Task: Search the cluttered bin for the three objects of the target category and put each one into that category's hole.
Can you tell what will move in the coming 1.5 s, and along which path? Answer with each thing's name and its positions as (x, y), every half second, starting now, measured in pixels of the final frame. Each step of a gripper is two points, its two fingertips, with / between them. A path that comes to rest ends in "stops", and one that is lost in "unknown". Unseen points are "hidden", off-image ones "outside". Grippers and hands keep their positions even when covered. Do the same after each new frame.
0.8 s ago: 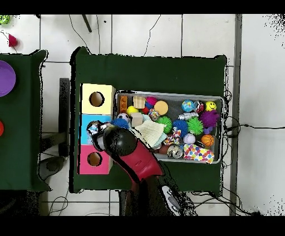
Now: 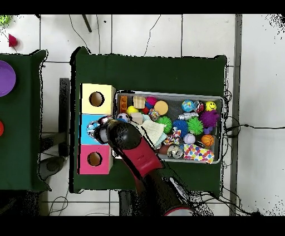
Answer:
gripper: (104, 125)/(104, 125) (100, 117)/(104, 125) (100, 119)/(105, 127) (101, 125)/(106, 133)

